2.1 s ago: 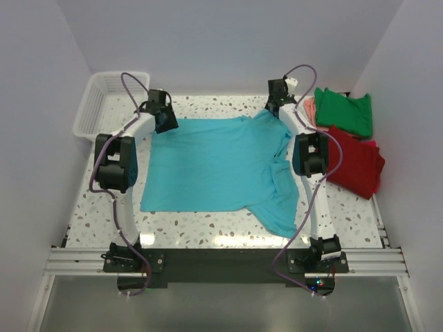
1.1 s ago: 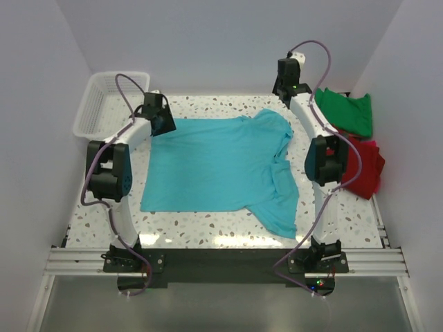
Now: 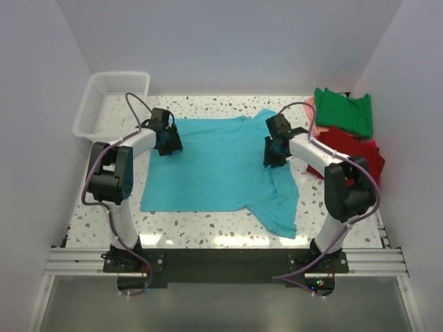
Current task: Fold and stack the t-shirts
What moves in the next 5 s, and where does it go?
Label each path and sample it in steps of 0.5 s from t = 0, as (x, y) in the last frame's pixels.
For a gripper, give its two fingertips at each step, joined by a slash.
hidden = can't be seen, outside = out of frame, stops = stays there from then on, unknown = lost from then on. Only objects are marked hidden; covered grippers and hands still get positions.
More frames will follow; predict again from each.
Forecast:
robot's left gripper: (172, 153)/(182, 150) (171, 148)/(181, 145) (167, 147)/(177, 143) (164, 150)/(174, 145) (169, 143)/(180, 139) (175, 136)/(185, 132) (173, 135)/(184, 131) (172, 137)/(183, 133) (162, 140)/(174, 137) (161, 178)/(174, 176) (153, 196)/(167, 194)
robot's right gripper: (266, 166)/(270, 166) (272, 170)/(276, 170) (290, 175)/(292, 175) (292, 169)/(294, 169) (290, 184)/(292, 184) (283, 192)/(285, 192) (292, 207)/(293, 208) (297, 204)/(298, 205) (281, 175)/(292, 177) (271, 175)/(282, 176) (272, 175)/(282, 176)

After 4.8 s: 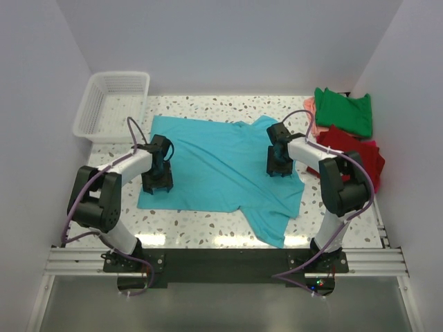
robot's left gripper: (154, 193)/(167, 190) (153, 201)/(167, 198) (146, 214)/(161, 211) (144, 191)/(159, 187) (159, 144)/(172, 140) (160, 135)/(172, 131) (159, 127)/(172, 123) stops
robot's right gripper: (272, 175)/(282, 176) (272, 176)/(282, 176) (276, 181)/(285, 182) (281, 181)/(290, 182) (282, 132)/(292, 134) (275, 126)/(283, 128) (268, 117)/(277, 117) (271, 124)/(272, 124) (276, 126)/(276, 126) (279, 102)/(280, 102) (281, 133)/(281, 133)

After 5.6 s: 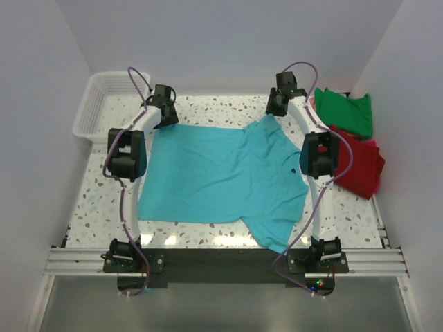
robot's left gripper: (162, 127)/(174, 124) (163, 128)/(175, 125) (160, 131)/(172, 127) (157, 135)/(169, 131) stops
robot's right gripper: (268, 113)/(273, 114) (272, 128)/(275, 129) (286, 146)/(288, 146) (289, 146)/(289, 146) (274, 130)/(279, 130) (263, 133)/(268, 133) (262, 134)/(267, 135) (253, 124)/(259, 125) (236, 119)/(242, 119) (234, 118)/(240, 118) (243, 100)/(251, 100)

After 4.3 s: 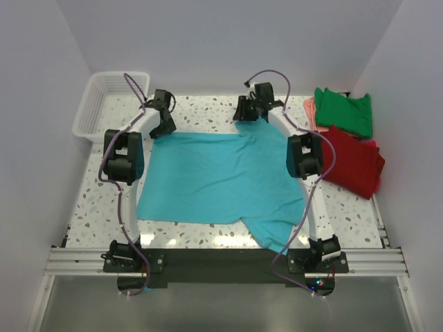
robot's left gripper: (158, 138)/(169, 134) (158, 136)/(172, 133) (162, 124)/(175, 121) (160, 124)/(174, 121) (160, 125)/(174, 121) (161, 125)/(175, 121) (161, 122)/(175, 118) (161, 121)/(175, 117) (162, 116)/(177, 112) stops
robot's right gripper: (233, 119)/(239, 119) (241, 107)/(249, 107) (251, 96)/(260, 96) (254, 113)/(263, 113) (255, 122)/(268, 121) (257, 120)/(273, 119) (259, 119)/(276, 119) (266, 117)/(283, 118) (269, 108)/(287, 109) (273, 102)/(289, 105) (278, 107)/(289, 110)

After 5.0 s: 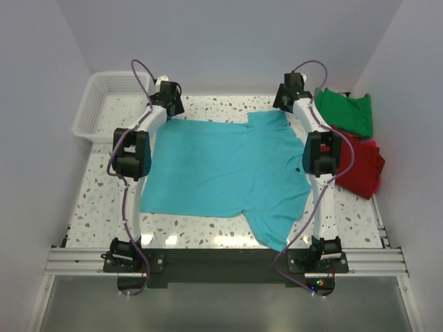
robot's left gripper: (162, 114)/(177, 110) (163, 114)/(178, 110) (162, 115)/(177, 111) (160, 118)/(173, 114) (163, 121)/(174, 118) (168, 119)/(169, 119) (169, 119)/(169, 119) (169, 119)/(169, 119) (168, 120)/(168, 120) (169, 115)/(169, 115) (163, 112)/(163, 112)
robot's right gripper: (278, 106)/(289, 110) (281, 111)/(285, 112) (282, 112)/(282, 112) (287, 108)/(287, 108) (287, 108)/(287, 108) (287, 108)/(287, 108) (289, 108)/(289, 108) (296, 99)/(296, 99) (298, 105)/(298, 105) (299, 108)/(299, 108) (301, 120)/(301, 120)

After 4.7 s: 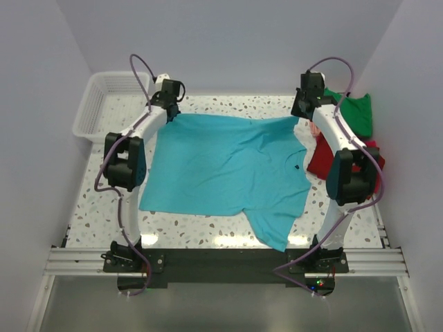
turquoise t-shirt: (228, 170) (227, 172) (228, 179) (228, 186) stops
robot's left gripper: (168, 113)/(168, 113) (162, 114)/(162, 114) (158, 125)/(158, 125) (157, 141)/(157, 141) (151, 157)/(161, 154) (152, 159)/(163, 155) (159, 152)/(169, 148) stops
robot's right gripper: (298, 113)/(298, 113) (303, 120)/(303, 120) (303, 138)/(303, 138) (303, 153)/(303, 153) (298, 163)/(304, 165) (290, 166)/(294, 167) (264, 155)/(271, 155) (263, 152)/(269, 153) (265, 155)/(267, 156) (268, 162)/(268, 162) (264, 168)/(268, 168)

